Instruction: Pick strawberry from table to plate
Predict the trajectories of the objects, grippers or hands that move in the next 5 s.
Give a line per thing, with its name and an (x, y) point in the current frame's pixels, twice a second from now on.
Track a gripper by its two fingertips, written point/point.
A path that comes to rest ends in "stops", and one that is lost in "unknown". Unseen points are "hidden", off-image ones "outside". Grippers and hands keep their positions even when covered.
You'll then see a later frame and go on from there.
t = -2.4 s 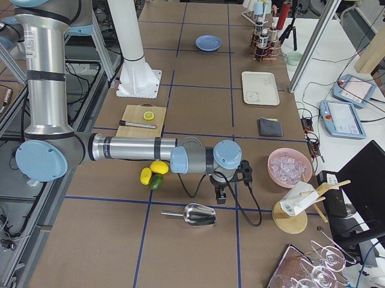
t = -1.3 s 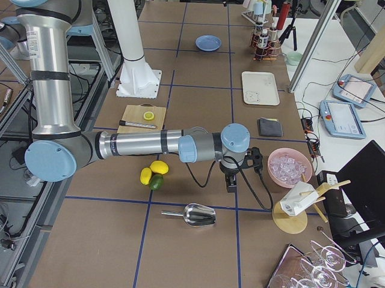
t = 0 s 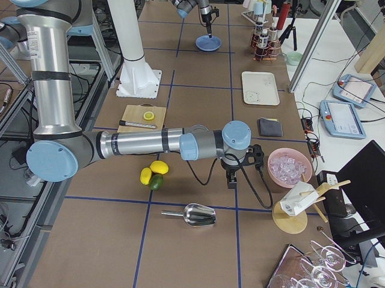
blue plate: (208, 43) (207, 42) (206, 42) (208, 45) (213, 54) (210, 72) (206, 82) (204, 84) stops
robot's left gripper: (209, 34)/(209, 38) (209, 37)/(209, 39) (208, 37)/(208, 38) (208, 31)/(208, 31) (212, 45)/(212, 45) (207, 67)/(208, 67) (202, 75)/(202, 75) (202, 76)/(202, 76) (201, 72)/(203, 75) (209, 55)/(211, 59) (213, 47)/(214, 52)
robot's right gripper: (228, 163)/(230, 184) (228, 163)/(230, 183) (228, 162)/(230, 182) (228, 161)/(230, 182) (228, 156)/(229, 176) (228, 152)/(228, 172) (226, 145)/(226, 164) (220, 129)/(218, 146) (214, 127)/(212, 143) (206, 138)/(205, 153) (204, 144)/(204, 158)

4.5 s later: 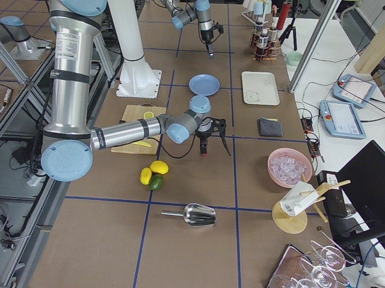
red strawberry: (204, 153) hidden hidden hidden hidden hidden hidden hidden hidden hidden (206, 83)
robot's left gripper: (208, 56)/(210, 60) (212, 48)/(214, 52) (213, 46)/(214, 51) (213, 46)/(214, 51) (214, 45)/(215, 50) (218, 38)/(219, 43) (225, 21)/(223, 27) (228, 8)/(225, 15) (228, 6)/(225, 13) stops
robot's right gripper: (206, 137)/(205, 152) (204, 144)/(204, 158) (205, 146)/(205, 158) (204, 150)/(204, 157) (203, 146)/(203, 151) (210, 123)/(210, 127) (210, 91)/(210, 96) (207, 84)/(207, 88) (205, 83)/(205, 86) (205, 79)/(206, 85) (211, 71)/(212, 80)

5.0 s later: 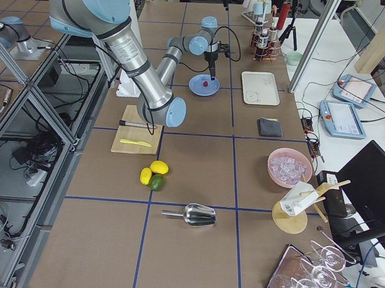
robot's left gripper: (229, 3)/(226, 11) outside outside outside outside outside outside outside outside outside outside
robot's right gripper: (211, 71)/(213, 81) (218, 93)/(222, 104) (217, 127)/(223, 141) (220, 142)/(224, 159) (214, 169)/(216, 189) (207, 182)/(208, 204) stops

